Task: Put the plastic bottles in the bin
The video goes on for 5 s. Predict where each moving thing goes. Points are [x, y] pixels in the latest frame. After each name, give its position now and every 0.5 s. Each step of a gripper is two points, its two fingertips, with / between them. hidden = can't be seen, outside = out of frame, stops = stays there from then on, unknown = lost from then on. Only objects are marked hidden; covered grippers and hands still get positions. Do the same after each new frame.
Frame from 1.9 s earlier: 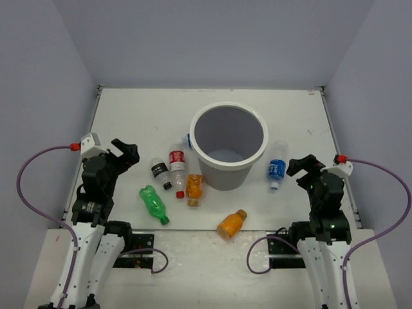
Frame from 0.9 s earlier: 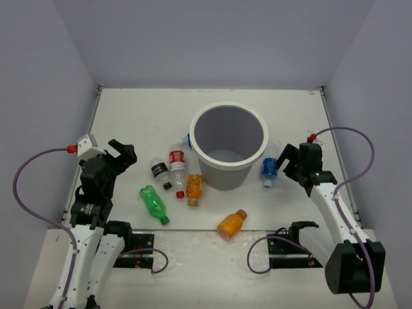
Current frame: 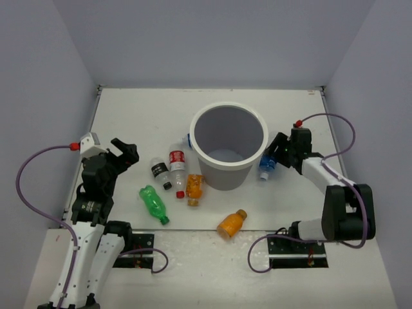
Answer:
clear bottle with blue label: [270, 156] [307, 106] [261, 135] [223, 154] [220, 151] stops
green bottle: [154, 204] [154, 204] [154, 204] [154, 204] [154, 204] [154, 204] [155, 205] [150, 185] [161, 123] [214, 124] [235, 145]
robot's left gripper: [115, 156]/[134, 145] [117, 158]/[137, 147] [120, 160]/[139, 149] [123, 166]/[142, 155] [126, 169]/[145, 158] [137, 190]/[154, 178] [148, 194]/[159, 187] [137, 173]/[147, 165] [151, 97]/[162, 98] [226, 86]/[240, 95] [220, 89]/[240, 100]
robot's right gripper: [265, 152]/[276, 158] [300, 103]/[315, 107] [241, 119]/[255, 117] [251, 120]/[275, 123] [289, 148]/[308, 161] [281, 165]/[295, 179] [280, 167]/[293, 180] [278, 168]/[291, 182] stops

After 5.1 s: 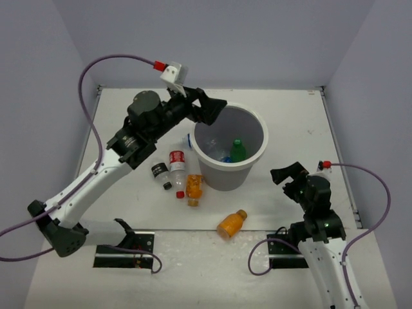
green bottle: [238, 153] [233, 148] [232, 147] [232, 147] [232, 147] [229, 146] [229, 147] [227, 147] [220, 153] [227, 156] [229, 156]
orange juice bottle: [232, 224] [232, 224] [232, 224] [232, 224] [231, 223] [224, 218] [222, 207] [231, 171] [232, 151] [222, 145] [218, 144]
robot's left gripper: [203, 91]/[225, 100] [155, 144]/[177, 141] [139, 167]/[158, 157] [136, 169]/[155, 158] [134, 170]/[152, 159] [133, 171]/[152, 160] [132, 171]/[150, 160] [132, 172]/[151, 161] [135, 174]/[155, 163] [143, 173]/[163, 164] [144, 174]/[164, 164]
robot's right gripper: [272, 171]/[286, 183] [253, 189]/[268, 198] [236, 209]/[253, 218] [226, 214]/[243, 224] [226, 215]/[236, 222] [218, 212]/[226, 210] [217, 203]/[220, 190] [231, 125]/[247, 124] [232, 127]/[256, 127] [274, 138]/[296, 149] [275, 167]/[290, 180]

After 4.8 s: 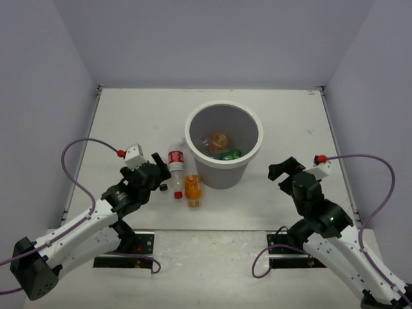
clear bottle with black label: [162, 173] [160, 174] [162, 167] [177, 135] [208, 131] [226, 146] stops
clear bottle with red label: [176, 170] [176, 170] [176, 170] [176, 170] [176, 170] [176, 170] [176, 170] [176, 170] [175, 169] [170, 164] [169, 117]
robot's left gripper: [144, 174]/[165, 165] [144, 179]/[163, 169] [150, 178]/[161, 173] [143, 138]/[154, 135] [205, 117]/[222, 124] [205, 113]/[226, 122] [151, 136]/[175, 134] [157, 165]/[179, 161] [165, 171]/[183, 168] [168, 169]/[177, 167] [157, 116]/[167, 114]
robot's right gripper: [271, 165]/[289, 177] [275, 168]/[290, 181] [274, 170]/[290, 183] [274, 171]/[290, 184] [275, 171]/[291, 184] [277, 173]/[292, 185] [277, 175]/[293, 187] [279, 175]/[294, 188] [278, 176]/[294, 188] [280, 176]/[295, 189] [282, 175]/[297, 188]

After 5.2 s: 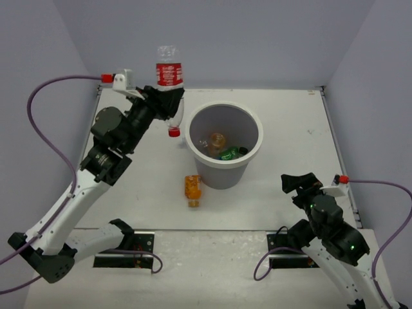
clear bottle with red label: [171, 89] [231, 141] [239, 146] [239, 146] [239, 146] [239, 146] [239, 146] [239, 146] [230, 153] stops
orange juice bottle: [193, 190] [193, 190] [189, 191] [190, 191] [190, 191] [182, 171] [170, 132] [210, 126] [208, 154] stops
robot's left gripper: [173, 88]/[184, 89] [217, 101]/[238, 110] [197, 96]/[220, 106] [164, 160]/[185, 159] [177, 186]/[196, 185] [182, 184]/[194, 183] [161, 137]/[173, 135] [203, 111]/[223, 115] [200, 89]/[223, 103] [163, 78]/[178, 90] [187, 124]/[195, 133]

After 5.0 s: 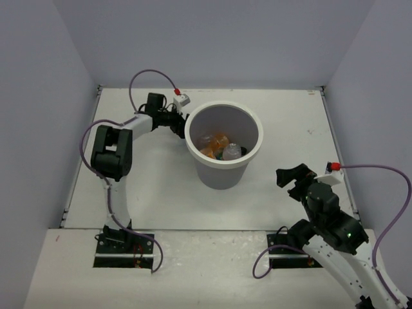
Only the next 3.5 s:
clear bottle with blue label: [198, 140] [198, 140] [192, 133] [203, 133] [213, 132] [220, 132] [221, 135] [221, 139]
robot's left gripper: [189, 126]/[197, 135] [199, 132]/[208, 142] [189, 128]/[197, 133] [153, 69]/[165, 72] [213, 81]/[223, 88] [213, 99]/[229, 114] [172, 85]/[198, 91] [129, 146]/[151, 139]

